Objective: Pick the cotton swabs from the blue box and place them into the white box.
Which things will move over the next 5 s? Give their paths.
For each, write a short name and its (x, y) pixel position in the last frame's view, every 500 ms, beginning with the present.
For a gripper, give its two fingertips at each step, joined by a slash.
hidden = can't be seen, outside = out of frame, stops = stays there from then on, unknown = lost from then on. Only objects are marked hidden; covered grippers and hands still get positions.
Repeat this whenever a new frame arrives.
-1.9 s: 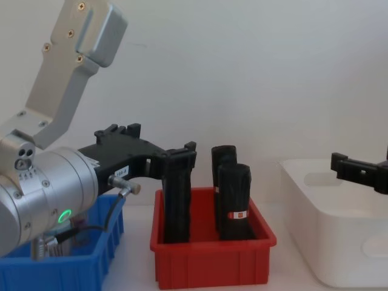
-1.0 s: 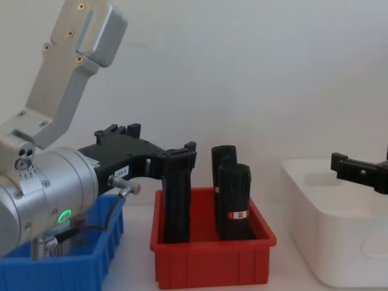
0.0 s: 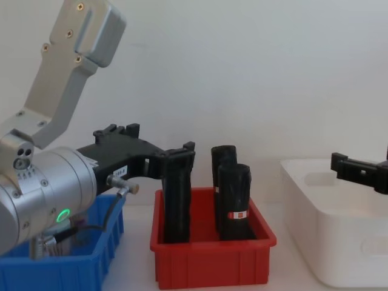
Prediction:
clear swab jar with light blue lid: (54, 244) (54, 244) (54, 244) (54, 244) (54, 243) (55, 243) (54, 243) (56, 222) (76, 179) (115, 152) (148, 141)
left gripper: (190, 153)/(133, 132) (164, 156)/(110, 137) (119, 182)/(67, 166) (82, 206)/(32, 193) (71, 222)/(23, 211) (70, 227)/(29, 220) (69, 227)/(37, 222) (72, 202)/(41, 196) (93, 156)/(62, 150) (132, 129)/(102, 122) (165, 114)/(138, 109)

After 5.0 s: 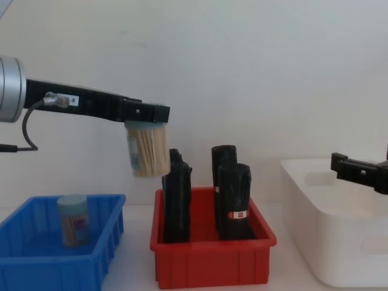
clear swab jar with light blue lid: (148, 141) (155, 138) (161, 137) (162, 137) (162, 136) (162, 136) (159, 136) (159, 136) (175, 137) (215, 137) (278, 137)
left gripper: (165, 114)/(138, 109) (174, 111)/(146, 106) (180, 109)/(152, 104) (181, 108)/(153, 104) (181, 108)/(153, 104) (181, 108)/(153, 104) (182, 108)/(151, 103) (186, 109)/(144, 102) stops
right gripper: (336, 162)/(387, 152) (298, 162)/(350, 146) (243, 163)/(296, 141) (187, 172)/(238, 146) (164, 169)/(216, 144) (147, 158)/(195, 137) (142, 152)/(183, 136) (142, 150)/(182, 136) (157, 151)/(196, 138) (197, 151)/(237, 138) (259, 152)/(300, 140)

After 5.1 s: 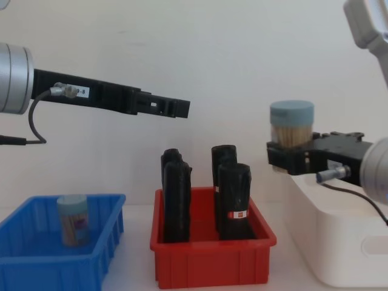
clear swab jar with light blue lid: (292, 138) (317, 148) (318, 170) (321, 193) (348, 218) (375, 244) stops
left gripper: (186, 109)/(144, 102) (186, 109)/(144, 102) (186, 109)/(144, 102) (186, 109)/(144, 102) (186, 109)/(144, 102) (186, 109)/(144, 102) (186, 110)/(145, 102) (188, 120)/(145, 109) (190, 136)/(143, 119) (191, 145)/(140, 125) (191, 149)/(137, 129)
right gripper: (272, 152)/(313, 141) (299, 161)/(337, 151) (301, 180)/(336, 171) (300, 190)/(336, 181) (303, 177)/(346, 167) (306, 164)/(355, 152) (315, 142)/(367, 130) (324, 140)/(377, 128) (331, 151)/(385, 139) (334, 157)/(387, 146) (335, 160)/(387, 149)

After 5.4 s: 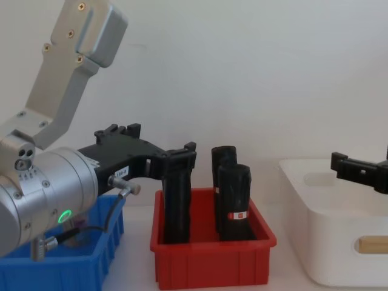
black bag roll with red label: (235, 207) (235, 207) (235, 207) (235, 207) (235, 207) (231, 207) (230, 195) (241, 161) (273, 130) (317, 159) (377, 226)
right gripper: (336, 162)/(387, 152) (313, 168)/(363, 157) (291, 175)/(337, 163) (261, 181)/(304, 168) (219, 187)/(258, 174) (207, 191)/(241, 180) (207, 177)/(240, 170) (220, 138)/(254, 134) (252, 105)/(287, 103) (295, 100)/(328, 97) (321, 107)/(363, 100)

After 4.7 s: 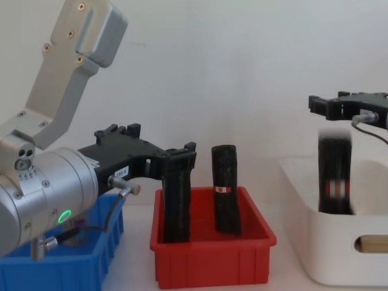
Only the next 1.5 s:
black bag roll with red label: (335, 184) (377, 234) (377, 247) (377, 247)
right gripper: (313, 103)/(343, 98) (323, 107)/(368, 101) (328, 109)/(376, 101) (329, 109)/(378, 102)

